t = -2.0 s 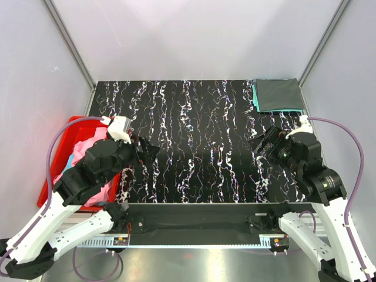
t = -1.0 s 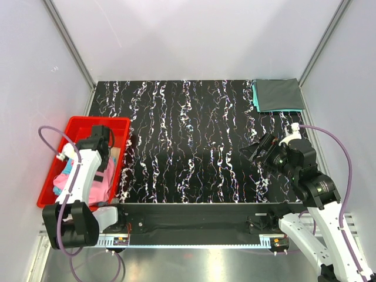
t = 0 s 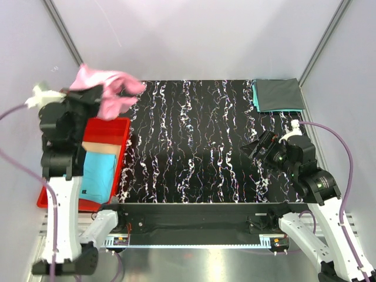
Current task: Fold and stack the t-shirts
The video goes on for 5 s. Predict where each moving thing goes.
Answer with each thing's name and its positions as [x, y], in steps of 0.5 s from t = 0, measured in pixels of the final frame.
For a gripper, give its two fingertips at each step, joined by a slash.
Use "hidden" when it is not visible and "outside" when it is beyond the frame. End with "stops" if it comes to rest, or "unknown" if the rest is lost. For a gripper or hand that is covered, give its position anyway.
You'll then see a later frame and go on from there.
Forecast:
pink t-shirt: [106, 91] [193, 133] [230, 149] [231, 148] [230, 148] [222, 150] [214, 153] [207, 155] stops
robot's left gripper: [105, 85]/[105, 85] [166, 149]/[179, 144] [177, 161]/[190, 158] [195, 148]/[196, 147] [200, 129]/[200, 129] [185, 137]/[190, 136] [166, 152]/[181, 151] [164, 142]/[178, 139] [158, 131]/[169, 129] [171, 127]/[179, 127] [176, 128]/[184, 129]
robot's right gripper: [241, 148]/[256, 156] [246, 151]/[260, 161] [252, 144]/[266, 155] [252, 140]/[260, 146] [258, 130]/[258, 130] [266, 126]/[266, 126] [266, 155]/[266, 155] [271, 134]/[271, 134] [268, 136]/[268, 136] [265, 137]/[265, 137] [264, 137]/[264, 137]

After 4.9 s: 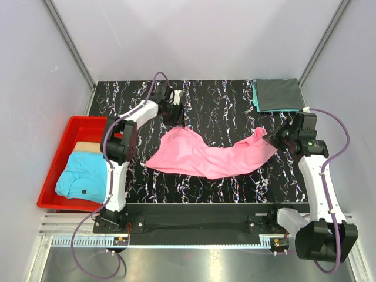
pink t-shirt: [209, 155] [209, 155] [215, 151] [220, 148] [219, 149] [219, 149] [219, 149] [219, 149] [215, 151] stops
robot's left gripper: [176, 126]/[184, 126] [176, 129]/[178, 130] [170, 112]/[170, 112] [163, 167]/[174, 167] [166, 141]/[175, 140] [170, 138]/[174, 137] [176, 135]/[176, 135] [171, 154]/[171, 154] [154, 170]/[165, 169] [152, 178]/[162, 174] [152, 179]/[160, 175]
robot's right gripper: [264, 137]/[264, 137] [263, 137]/[263, 137] [277, 116]/[277, 116] [275, 159]/[279, 162] [267, 144]/[272, 149] [262, 141]/[267, 146] [262, 143]/[267, 148] [259, 147]/[263, 152] [257, 151]/[262, 157] [255, 160]/[258, 165] [253, 158]/[257, 164]

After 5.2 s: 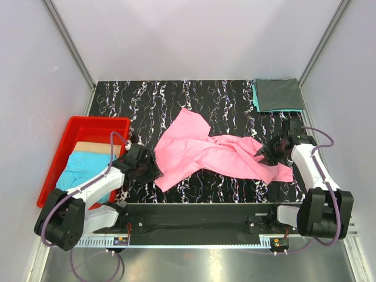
pink t-shirt: [213, 153] [213, 153] [213, 153] [214, 153] [214, 152] [214, 150] [213, 147] [215, 145] [220, 146] stops
robot's left gripper: [154, 179]/[162, 175] [152, 181]/[160, 177] [150, 182]/[157, 179] [156, 182]/[162, 180] [157, 180]/[157, 180] [155, 150]/[155, 150] [154, 146]/[154, 146] [151, 145]/[151, 145] [153, 146]/[153, 146] [167, 153]/[167, 153] [174, 154]/[174, 154]
robot's right gripper: [255, 156]/[259, 161] [255, 156]/[260, 161] [254, 158]/[258, 163] [254, 158]/[259, 163] [260, 166]/[264, 173] [265, 173]/[268, 180] [269, 170]/[269, 171] [273, 143]/[273, 143] [268, 134]/[276, 141] [276, 160]/[281, 167] [279, 175]/[282, 181]

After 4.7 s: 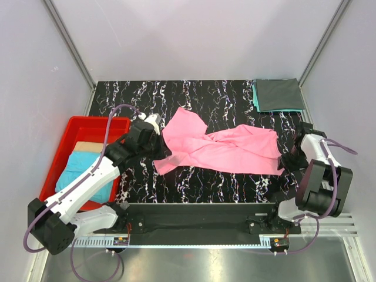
pink t-shirt: [219, 147] [219, 147] [219, 147] [219, 147] [218, 147] [218, 145] [217, 132] [206, 128] [211, 146] [211, 137] [203, 65]
robot's left gripper: [171, 153]/[171, 153] [174, 155]/[174, 155] [175, 155]/[175, 155] [177, 156]/[177, 156] [178, 155]/[178, 155] [171, 144]/[171, 144] [148, 100]/[148, 100] [115, 96]/[115, 96] [121, 89]/[121, 89] [150, 55]/[150, 55] [121, 34]/[121, 34]
robot's right gripper: [279, 170]/[282, 176] [280, 173]/[283, 179] [285, 171]/[287, 178] [286, 172]/[288, 178] [289, 172]/[289, 172] [302, 147]/[302, 147] [304, 114]/[304, 114] [306, 105]/[306, 105] [302, 114]/[302, 114] [266, 73]/[266, 73] [300, 61]/[300, 61]

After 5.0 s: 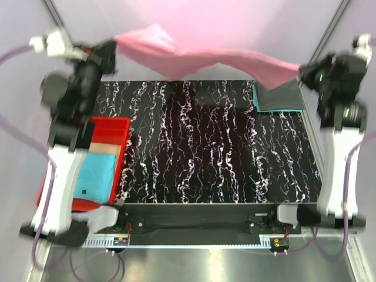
pink t-shirt: [203, 59] [211, 119] [205, 140] [204, 135] [199, 135] [190, 157] [207, 113] [205, 63] [204, 102] [203, 137] [203, 138]
robot's left gripper: [119, 40]/[119, 40] [138, 136]/[138, 136] [143, 152]/[143, 152] [134, 138]/[134, 138] [58, 108]/[58, 108] [88, 71]/[88, 71] [126, 22]/[126, 22] [93, 51]/[93, 51] [126, 132]/[126, 132] [134, 150]/[134, 150] [137, 146]/[137, 146]
robot's right gripper: [300, 68]/[300, 68] [281, 145]/[281, 145] [268, 166]/[268, 166] [283, 142]/[283, 142] [322, 116]/[322, 116] [302, 92]/[302, 92] [293, 33]/[293, 33] [324, 57]/[324, 57] [285, 148]/[285, 148] [284, 162]/[284, 162] [273, 162]/[273, 162]

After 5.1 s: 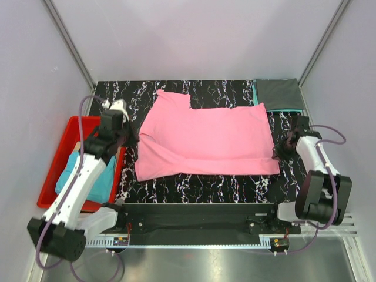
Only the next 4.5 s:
pink t-shirt: [203, 138] [203, 136] [204, 136] [204, 135] [204, 135] [204, 135] [204, 135] [204, 135] [216, 138] [224, 141]
robot's left gripper: [138, 136]/[138, 136] [143, 129]/[143, 129] [147, 120]/[147, 120] [147, 118]/[147, 118] [148, 116]/[148, 116] [156, 112]/[156, 112] [155, 113]/[161, 114] [158, 120]/[169, 122] [151, 145]/[163, 146] [154, 166]/[165, 166]
robot's right gripper: [274, 158]/[274, 158] [273, 149]/[273, 149] [272, 143]/[272, 143] [271, 145]/[271, 145] [270, 143]/[270, 143] [270, 144]/[270, 144] [268, 140]/[271, 143] [266, 152]/[267, 153] [282, 160]/[282, 160] [293, 166]/[293, 166]

